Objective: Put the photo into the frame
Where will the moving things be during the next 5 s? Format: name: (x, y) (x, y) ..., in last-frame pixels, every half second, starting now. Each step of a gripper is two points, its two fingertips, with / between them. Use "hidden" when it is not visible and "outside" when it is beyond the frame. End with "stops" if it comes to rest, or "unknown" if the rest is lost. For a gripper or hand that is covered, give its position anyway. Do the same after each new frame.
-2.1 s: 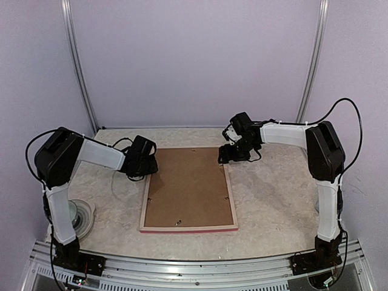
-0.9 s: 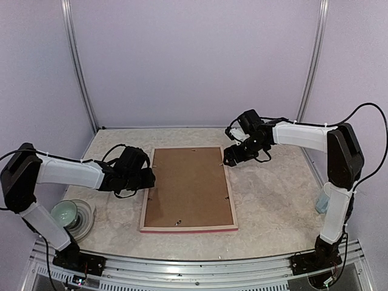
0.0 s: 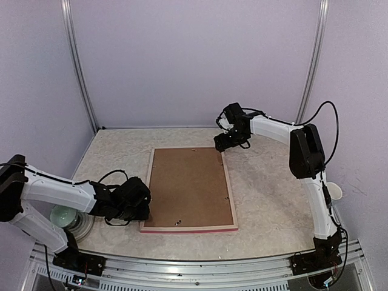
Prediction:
robot's left gripper: (140, 211)/(149, 211) (140, 210)/(147, 210) (139, 209)/(146, 208) (130, 194)/(137, 193) (137, 176)/(143, 175) (137, 176)/(145, 174) (127, 208)/(140, 202) (129, 212)/(148, 202) (132, 202)/(151, 192) (135, 188)/(154, 178) (138, 175)/(156, 165)
robot's right gripper: (217, 149)/(233, 143) (220, 151)/(236, 146) (222, 152)/(237, 147) (229, 158)/(246, 153) (243, 171)/(260, 168) (230, 139)/(248, 137) (226, 150)/(243, 148) (226, 150)/(242, 150) (229, 162)/(244, 162) (235, 174)/(252, 174) (235, 186)/(255, 184)

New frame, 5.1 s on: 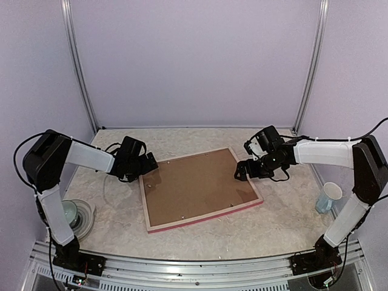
robot's left gripper: (139, 174)/(156, 164) (136, 183)/(155, 174) (135, 189)/(156, 182) (136, 193)/(158, 187) stops
robot's right gripper: (236, 176)/(256, 174) (236, 167)/(254, 165) (239, 170)/(254, 168) (241, 176)/(254, 174) (242, 176)/(254, 174) (243, 175)/(252, 173) (245, 175)/(253, 173) (243, 175)/(254, 173) (241, 176)/(252, 175) stops

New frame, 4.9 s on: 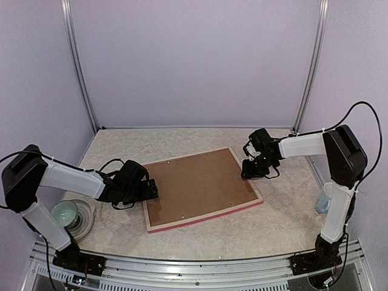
wooden picture frame with brown backing: (195, 188) (195, 188) (195, 188) (194, 188) (191, 188) (188, 189) stops
robot's left gripper: (135, 195)/(156, 190) (135, 195)/(156, 190) (134, 195)/(155, 190) (129, 192)/(150, 186) (131, 191)/(150, 187) (127, 186)/(142, 181) (128, 175)/(142, 170) (129, 182)/(143, 177) (129, 184)/(144, 179) (132, 183)/(142, 179) (132, 183)/(140, 180)
robot's right gripper: (243, 176)/(250, 175) (245, 176)/(250, 175) (242, 175)/(254, 174) (239, 176)/(253, 175) (238, 183)/(251, 182) (231, 191)/(245, 190) (228, 189)/(241, 189) stops

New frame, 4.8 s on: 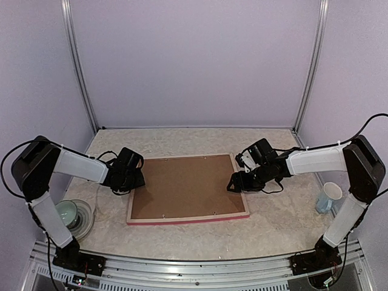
robot's left gripper: (132, 183)/(142, 180) (132, 182)/(138, 180) (131, 183)/(138, 180) (125, 180)/(136, 175) (122, 182)/(134, 178) (127, 181)/(138, 176) stops

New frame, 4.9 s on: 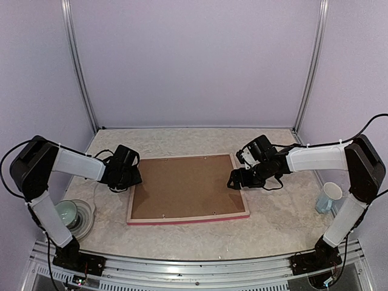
robot's left gripper: (129, 181)/(139, 177) (128, 182)/(138, 178) (129, 184)/(137, 181) (129, 183)/(137, 180) (126, 181)/(139, 176) (149, 184)/(172, 189) (203, 210)/(216, 233) (212, 206)/(218, 228) (208, 214)/(210, 228) (208, 216)/(209, 220) (209, 216)/(209, 219)
robot's right gripper: (228, 186)/(244, 185) (228, 186)/(244, 185) (228, 186)/(244, 185) (228, 186)/(244, 185) (229, 186)/(247, 185) (236, 177)/(257, 173) (241, 182)/(262, 177) (245, 191)/(264, 190) (244, 191)/(263, 191) (243, 192)/(261, 193) (240, 198)/(257, 201)

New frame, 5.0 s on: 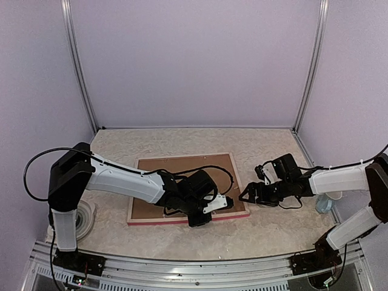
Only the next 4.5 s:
wooden picture frame with brown backing: (186, 188) (183, 187) (182, 186) (182, 186) (181, 186) (180, 185) (183, 179) (187, 173) (194, 167) (197, 164)
robot's left gripper: (209, 216)/(209, 219) (206, 215)/(207, 218) (207, 210)/(207, 213) (206, 209)/(207, 212) (206, 209)/(206, 212) (205, 209)/(206, 212) (206, 204)/(207, 209) (202, 175)/(214, 201) (185, 183)/(198, 199) (177, 183)/(193, 199)
robot's right gripper: (240, 198)/(256, 201) (236, 198)/(250, 204) (234, 200)/(243, 208) (235, 201)/(239, 210) (236, 203)/(238, 212) (236, 202)/(237, 209) (238, 194)/(239, 197) (242, 174)/(244, 177) (247, 171)/(249, 174) (249, 170)/(251, 173)

